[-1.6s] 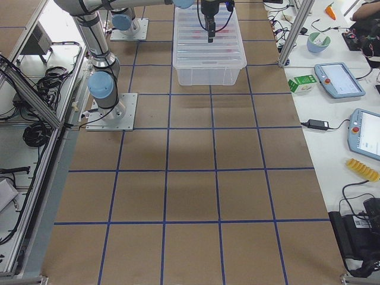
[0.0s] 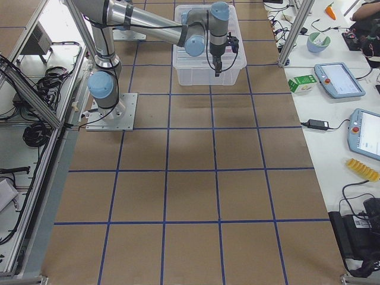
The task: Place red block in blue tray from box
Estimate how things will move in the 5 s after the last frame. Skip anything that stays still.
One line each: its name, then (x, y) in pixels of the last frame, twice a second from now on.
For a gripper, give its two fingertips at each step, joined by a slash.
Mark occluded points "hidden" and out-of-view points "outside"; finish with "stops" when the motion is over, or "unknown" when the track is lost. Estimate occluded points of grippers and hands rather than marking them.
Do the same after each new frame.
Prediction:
clear plastic box lid: (208, 34) (209, 42) (210, 49) (210, 54) (210, 55) stops
black robot gripper: (217, 76)/(217, 74) (218, 86)/(218, 84) (219, 95)/(219, 93) (219, 96)/(219, 94) (217, 86)/(217, 84) (216, 76)/(216, 74) (212, 61)/(212, 59) (207, 48)/(207, 46) stops

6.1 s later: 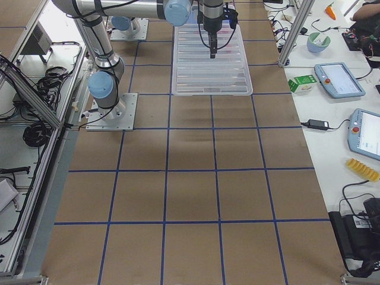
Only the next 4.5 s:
clear plastic box lid: (211, 57) (211, 57) (211, 57) (211, 55) (211, 51) (210, 44) (209, 37) (209, 34) stops
black robot gripper: (213, 58)/(213, 56) (216, 79)/(216, 77) (214, 106)/(214, 104) (212, 111)/(212, 109) (211, 105)/(211, 103) (212, 93)/(212, 91) (213, 81)/(213, 79) (212, 69)/(212, 67) (211, 55)/(211, 53) (210, 42)/(210, 40)

